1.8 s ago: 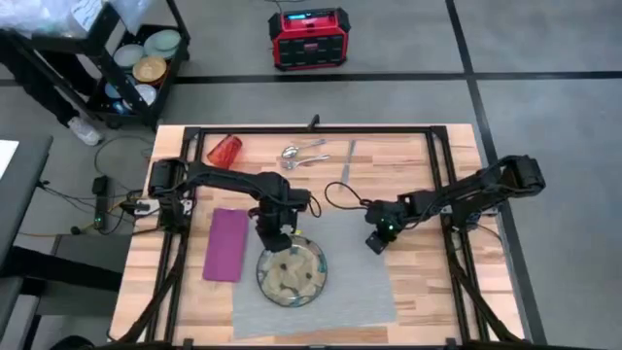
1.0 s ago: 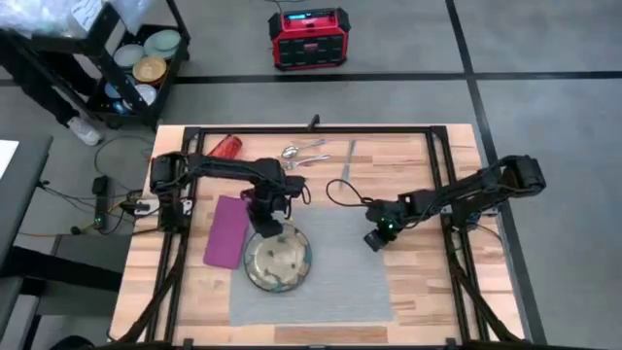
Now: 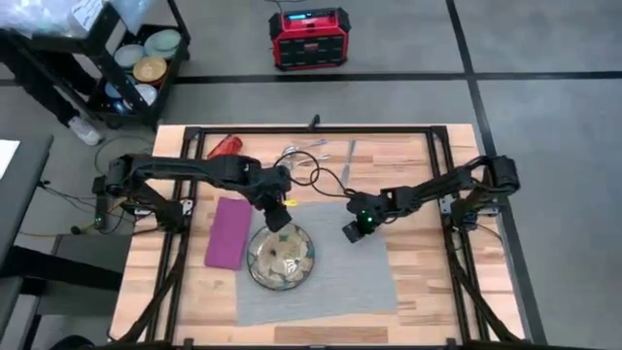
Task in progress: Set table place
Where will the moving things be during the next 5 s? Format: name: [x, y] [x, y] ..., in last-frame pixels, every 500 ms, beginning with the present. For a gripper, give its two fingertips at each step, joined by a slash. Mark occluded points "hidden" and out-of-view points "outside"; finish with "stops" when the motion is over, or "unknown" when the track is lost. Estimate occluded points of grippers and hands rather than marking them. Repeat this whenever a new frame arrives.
patterned round plate: [281, 256] [296, 250] stops
gray placemat: [315, 261] [329, 252] stops
purple folded napkin: [228, 233] [231, 233] [231, 232] [231, 232] [231, 232] [231, 232] [232, 235] [234, 240] [237, 249] [241, 259] [249, 268]
left gripper: [294, 202]/[287, 210] [278, 210]/[271, 216] [253, 222]/[247, 229] [259, 235]/[253, 244] [253, 233]/[249, 241] [248, 237]/[245, 244] [253, 251]/[249, 258] [257, 263]/[254, 270] [256, 258]/[253, 266] [255, 254]/[252, 262] [258, 264]/[255, 272]
right gripper: [350, 208]/[354, 216] [358, 201]/[362, 209] [367, 195]/[371, 203] [372, 197]/[376, 205] stops

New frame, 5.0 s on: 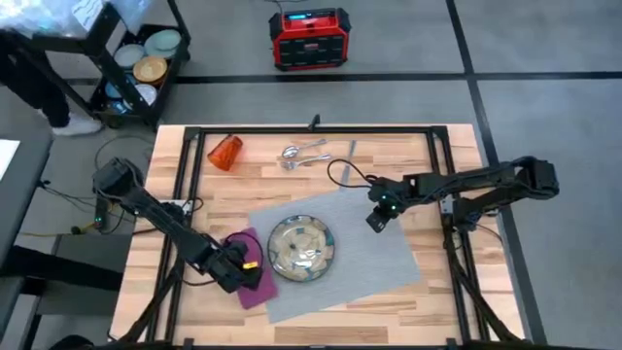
left gripper: [258, 264]/[255, 272] [260, 234]/[258, 243] [274, 209]/[268, 216] [280, 205]/[274, 212] [287, 192]/[282, 199] [291, 182]/[286, 190] [278, 204]/[272, 212] [259, 245]/[255, 254] [255, 240]/[250, 248] [251, 233]/[247, 241] [252, 227]/[248, 235]
right gripper: [372, 199]/[376, 207] [372, 199]/[376, 207] [375, 212]/[379, 220] [379, 224]/[383, 230] [380, 232]/[384, 239] [383, 237]/[387, 244] [378, 232]/[382, 239] [375, 213]/[379, 221] stops

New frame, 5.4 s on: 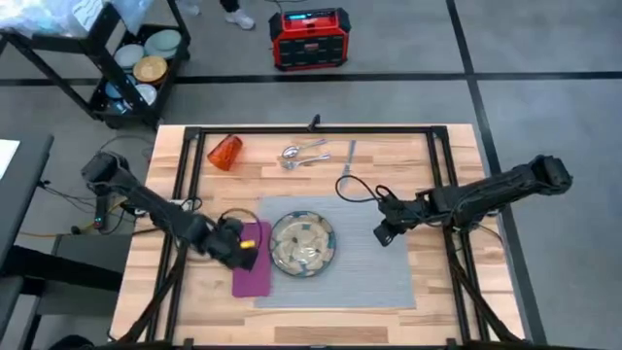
purple folded napkin: [252, 259] [252, 259] [252, 259] [252, 259] [252, 258] [252, 255] [254, 246] stops
left gripper: [255, 243]/[252, 252] [259, 266]/[255, 274] [263, 289]/[259, 297] [262, 294]/[259, 302] [263, 289]/[260, 297] [264, 284]/[261, 292] [265, 266]/[263, 274] [264, 223]/[267, 230] [264, 179]/[270, 186] [267, 168]/[276, 179] [268, 167]/[279, 182]
right gripper: [377, 212]/[381, 220] [377, 213]/[381, 221] [377, 214]/[381, 221] [377, 214]/[381, 222] [377, 214]/[381, 222] [377, 214]/[381, 222] [375, 207]/[379, 215] [362, 171]/[369, 181] [349, 135]/[360, 147] [322, 129]/[331, 148] [310, 128]/[322, 148]

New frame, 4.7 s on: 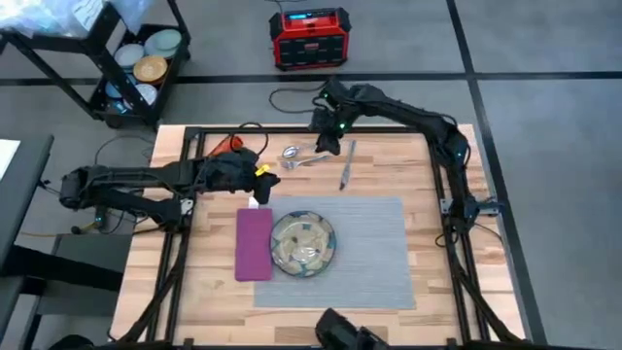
silver table knife: [348, 165] [348, 165] [348, 165] [348, 166] [353, 174] [360, 186] [368, 198] [372, 205] [373, 211] [374, 216] [375, 217]
right gripper: [310, 129]/[318, 152] [310, 126]/[326, 146] [334, 134]/[349, 143] [343, 144]/[353, 148] [353, 154]/[359, 157] [364, 164]/[370, 166] [374, 173]/[380, 176] [377, 185]/[382, 188] [379, 197]/[385, 200] [382, 208]/[387, 212] [385, 214]/[388, 222]

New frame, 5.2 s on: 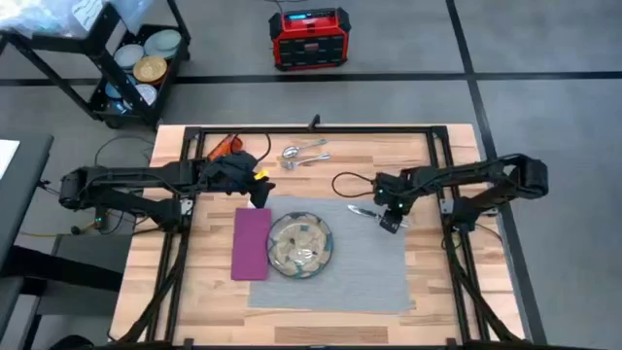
silver table knife: [377, 216] [374, 227] [374, 227] [371, 231] [367, 234] [363, 243] [359, 251] stops
left gripper: [266, 171]/[275, 185] [266, 171]/[275, 184] [266, 171]/[275, 184] [267, 171]/[275, 184] [267, 171]/[275, 184] [267, 170]/[275, 183] [266, 169]/[276, 181] [266, 170]/[275, 182] [266, 170]/[274, 183] [266, 172]/[273, 185] [268, 192]/[263, 201]
right gripper: [386, 216]/[387, 224] [384, 228]/[382, 235] [380, 225]/[380, 233] [379, 232]/[378, 239] [378, 239]/[375, 245] [368, 206]/[370, 213] [356, 167]/[362, 175] [331, 142]/[336, 152] [310, 129]/[315, 142] [308, 130]/[312, 143] [316, 141]/[320, 154]

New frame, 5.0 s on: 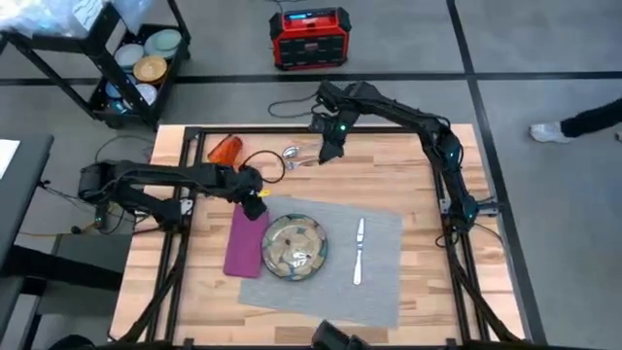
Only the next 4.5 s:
silver fork: [305, 161] [305, 161] [305, 161] [305, 161] [305, 161] [310, 167] [323, 182] [336, 196] stops
silver spoon: [302, 149] [302, 149] [302, 149] [302, 149] [302, 149] [308, 154] [323, 166] [338, 178] stops
left gripper: [268, 192]/[263, 201] [284, 179]/[282, 192] [298, 153]/[296, 168] [307, 132]/[303, 151] [308, 129]/[298, 156] [306, 134]/[294, 165] [312, 144]/[301, 169] [317, 155]/[309, 173] [322, 169]/[315, 188] [316, 166]/[318, 187]
right gripper: [316, 141]/[320, 154] [338, 155]/[343, 167] [359, 165]/[363, 177] [366, 171]/[371, 182] [365, 172]/[370, 184] [366, 172]/[370, 184] [366, 172]/[371, 184] [366, 172]/[371, 184] [357, 172]/[363, 184] [346, 174]/[354, 185]

